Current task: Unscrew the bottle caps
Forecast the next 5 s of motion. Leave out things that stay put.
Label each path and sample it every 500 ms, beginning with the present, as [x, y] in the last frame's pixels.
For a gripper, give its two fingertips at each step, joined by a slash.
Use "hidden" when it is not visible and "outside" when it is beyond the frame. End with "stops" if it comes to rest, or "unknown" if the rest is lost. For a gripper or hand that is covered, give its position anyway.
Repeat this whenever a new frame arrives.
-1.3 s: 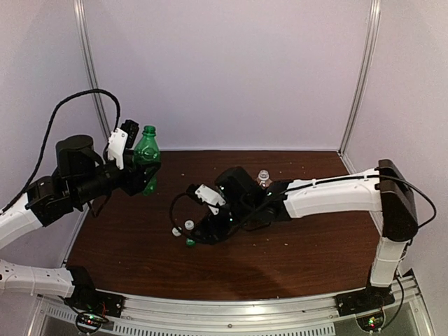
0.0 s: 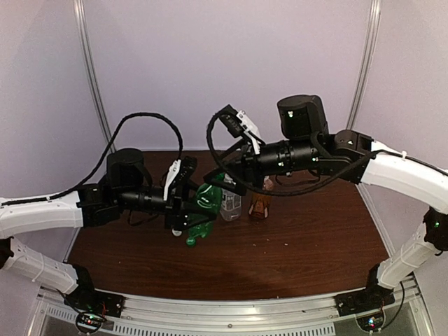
green plastic bottle: [205, 207] [205, 207] [205, 207] [205, 207] [208, 208] [226, 212] [251, 217] stops
robot's left gripper: [215, 199]/[215, 216] [215, 198]/[216, 215] [215, 199]/[216, 216] [215, 198]/[216, 215] [214, 199]/[216, 215] [207, 185]/[215, 214] [182, 164]/[199, 190] [174, 164]/[195, 186] [169, 165]/[191, 187] [150, 162]/[175, 180] [124, 162]/[152, 172]
robot's right gripper: [205, 178]/[216, 161] [209, 181]/[215, 171] [210, 182]/[214, 174] [211, 186]/[215, 179] [212, 187]/[215, 180] [231, 194]/[235, 187] [250, 205]/[257, 200] [248, 208]/[255, 203] [245, 213]/[258, 202] [252, 196]/[275, 181] [303, 163]/[330, 158]

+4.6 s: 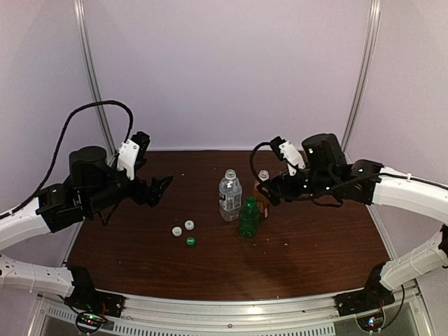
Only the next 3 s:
robot's left gripper: [146, 160]/[171, 177] [121, 161]/[149, 171] [116, 168]/[143, 176] [119, 168]/[146, 176] stops
robot's right gripper: [259, 188]/[282, 175] [307, 162]/[334, 157] [313, 167]/[340, 162] [313, 170]/[340, 165] stops

